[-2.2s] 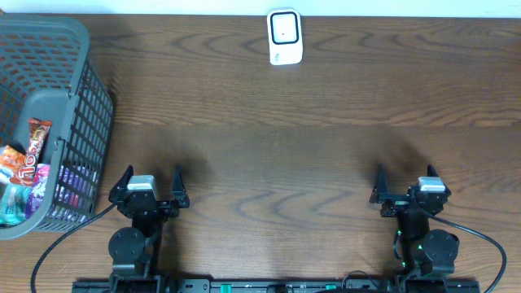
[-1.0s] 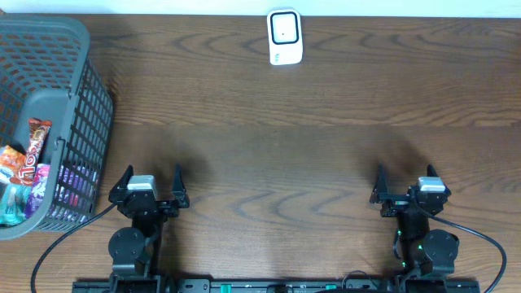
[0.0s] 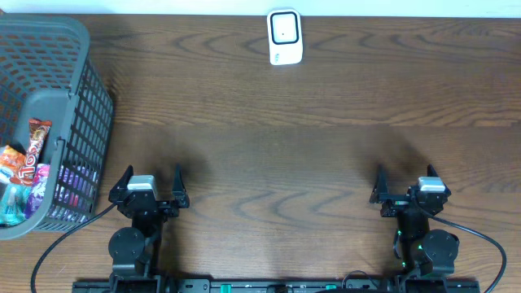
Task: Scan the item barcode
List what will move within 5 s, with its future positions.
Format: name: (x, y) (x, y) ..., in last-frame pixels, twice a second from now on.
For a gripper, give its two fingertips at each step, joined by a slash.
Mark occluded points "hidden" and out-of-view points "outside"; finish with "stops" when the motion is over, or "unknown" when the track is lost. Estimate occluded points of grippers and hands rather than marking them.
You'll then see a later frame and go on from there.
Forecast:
robot's left gripper: (132, 166)/(176, 165) (132, 166)/(176, 165) (132, 166)/(176, 165) (132, 166)/(176, 165) (134, 167)/(175, 164) (147, 169)/(174, 160) (153, 160)/(181, 158) (139, 150)/(174, 149) (119, 97)/(162, 95) (34, 51)/(85, 24) outside

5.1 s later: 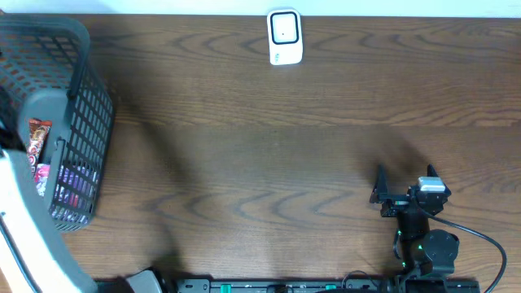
purple packet: (57, 191) (57, 191) (57, 191) (57, 191) (57, 191) (56, 185) (41, 147) (31, 74) (115, 48) (255, 73) (284, 99)
robot's left gripper: outside outside/(8, 82) (4, 147)/(37, 113) (34, 179)/(61, 147) (48, 191)/(72, 160) (65, 184)/(66, 182) (52, 141)/(53, 138) outside (146, 34)/(149, 33) (261, 69)/(263, 69) (293, 95)/(295, 95)

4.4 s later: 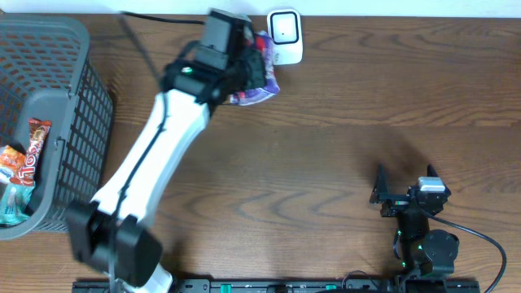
purple packet: (251, 69) (280, 95) (300, 110) (311, 115) stops
robot's left gripper: (255, 65)/(257, 65) (290, 92)/(292, 92) (296, 103)/(307, 103) (290, 76)/(309, 75) (212, 45)/(237, 44) (17, 67)/(52, 47) outside outside/(25, 138) (15, 157)/(46, 149) (22, 165)/(52, 156) (44, 161)/(45, 160)

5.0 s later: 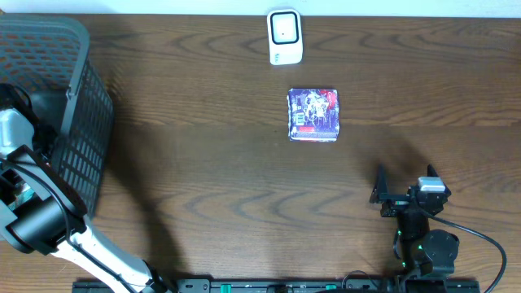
red-brown candy bar: (35, 151) (89, 110) (143, 68) (194, 41) (230, 75) (266, 110) (276, 118) (281, 120) stops
robot's left gripper: (43, 160)/(45, 160) (52, 113)/(53, 112) (90, 39)/(92, 38) (219, 54)/(221, 54) (284, 114)/(285, 114) (279, 121)/(280, 121) (279, 119)/(281, 118) (281, 120)/(292, 120) (197, 40)/(222, 39) outside/(19, 65) outside/(1, 139)

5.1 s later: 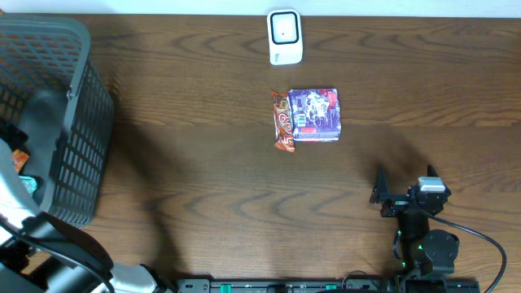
teal packet: (15, 202) (15, 202) hidden hidden hidden hidden (72, 8) (110, 17) (180, 38) (247, 84) (263, 111)
small orange packet: (11, 163) (11, 163) (11, 162) (12, 160) (17, 158) (25, 155) (34, 151) stops
grey plastic basket: (45, 125) (45, 125) (45, 125) (45, 125) (47, 125) (51, 125) (55, 124) stops
robot's left gripper: outside/(2, 147) outside/(8, 174) outside/(41, 192) (25, 199)/(40, 193) (55, 166)/(56, 165) (72, 56)/(73, 55) outside (78, 9)/(79, 8) (187, 50)/(189, 50) (256, 103)/(258, 103) (259, 108)/(268, 109)

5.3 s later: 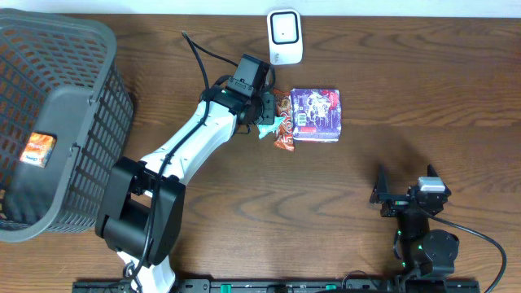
small orange packet: (37, 150) (37, 150) hidden (37, 150) (37, 150) (37, 150) (37, 150) (37, 150) (40, 148) (55, 105) (76, 37)
robot's left gripper: (256, 106)/(271, 108) (234, 79)/(251, 82) (85, 49)/(115, 46) outside/(20, 85) outside/(34, 123) (17, 143)/(47, 143) (24, 148)/(52, 150) (37, 148)/(61, 150) (46, 148)/(48, 149) (51, 85)/(54, 85) (65, 33)/(66, 32)

